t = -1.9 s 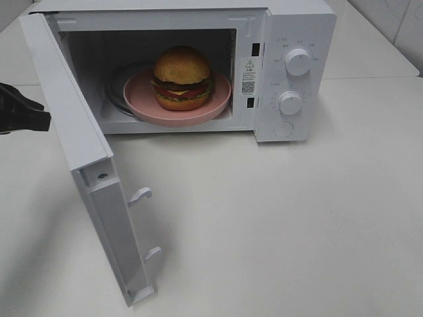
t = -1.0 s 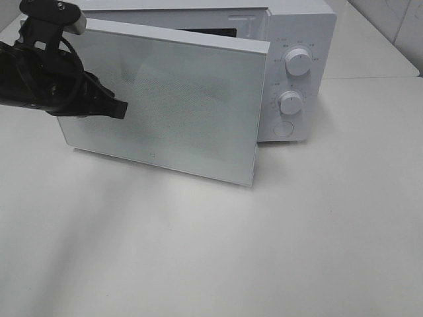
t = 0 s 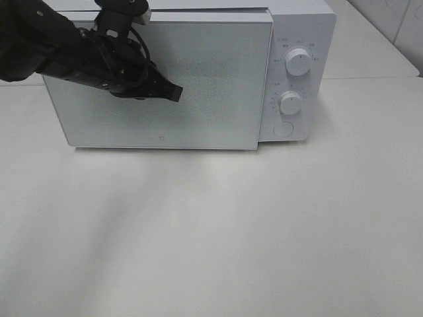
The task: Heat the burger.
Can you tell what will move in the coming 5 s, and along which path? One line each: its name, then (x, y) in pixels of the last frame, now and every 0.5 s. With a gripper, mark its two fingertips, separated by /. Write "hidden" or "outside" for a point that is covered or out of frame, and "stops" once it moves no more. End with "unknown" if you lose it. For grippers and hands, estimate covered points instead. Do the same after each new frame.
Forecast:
left gripper: (180, 95)/(178, 90) (209, 99)/(207, 94) (239, 103)/(237, 98) (257, 108)/(255, 103) (232, 114)/(233, 109) (172, 94)/(190, 71) (65, 45)/(69, 38) outside outside outside outside

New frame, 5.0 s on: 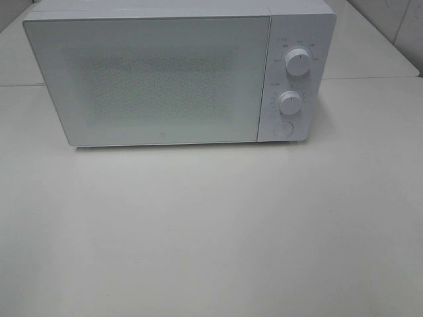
right gripper: outside outside outside outside (395, 46)/(414, 39) (342, 56)/(370, 47) (287, 80)/(308, 73) (279, 94)/(297, 90) (276, 104)/(300, 104) (273, 117)/(303, 118) (272, 120)/(304, 120)

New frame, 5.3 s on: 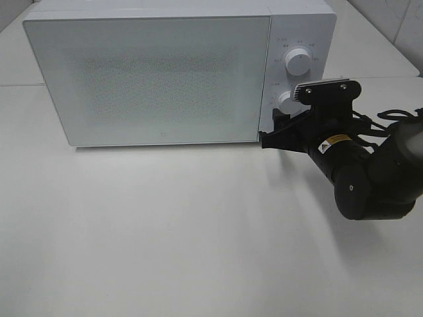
right gripper: (276, 116)/(307, 115) (276, 112)/(305, 112) (277, 108)/(302, 109) (278, 106)/(299, 106) (283, 111)/(293, 99) (288, 117)/(289, 93) (292, 121)/(291, 88) (290, 120)/(291, 81) (261, 104)/(284, 79) (269, 91)/(300, 70) (331, 82)/(349, 49)

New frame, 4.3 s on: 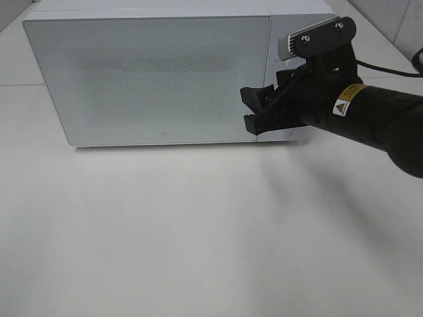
right gripper: (244, 94)/(280, 78) (306, 86)/(329, 58) (369, 77)/(378, 37) (415, 66)/(419, 18) outside outside outside outside outside outside (382, 99)/(387, 94)

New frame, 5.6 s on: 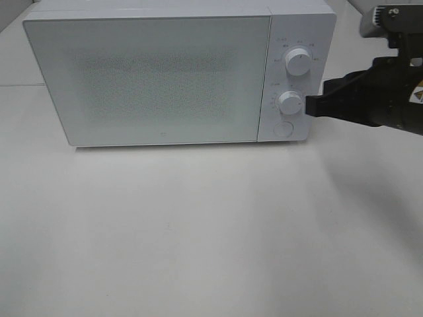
white microwave door: (151, 81) (151, 81) (151, 81) (151, 81) (151, 81) (151, 81) (151, 81) (151, 81) (151, 81) (151, 96) (127, 120)
right gripper: (308, 106)/(325, 89) (291, 117)/(301, 108) (279, 126)/(284, 124) (285, 127)/(288, 124) (280, 130)/(282, 127) (285, 129)/(287, 126) (281, 130)/(283, 126) stops

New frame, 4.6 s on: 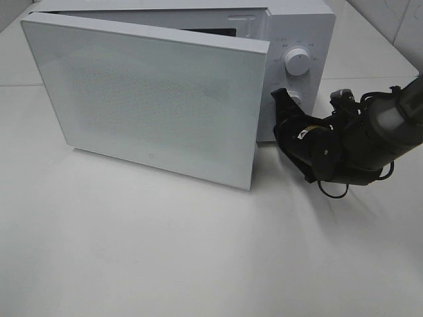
white microwave door: (151, 100) (121, 125) (101, 144) (98, 149) stops
right gripper: (279, 131)/(281, 128) (281, 130)/(283, 126) (286, 128)/(288, 125) (286, 126)/(289, 124) (275, 132)/(280, 129) (272, 146)/(283, 145) (279, 154)/(294, 153) (251, 141)/(255, 138) (206, 119)/(210, 115) (188, 126)/(191, 121) (176, 129)/(178, 124)

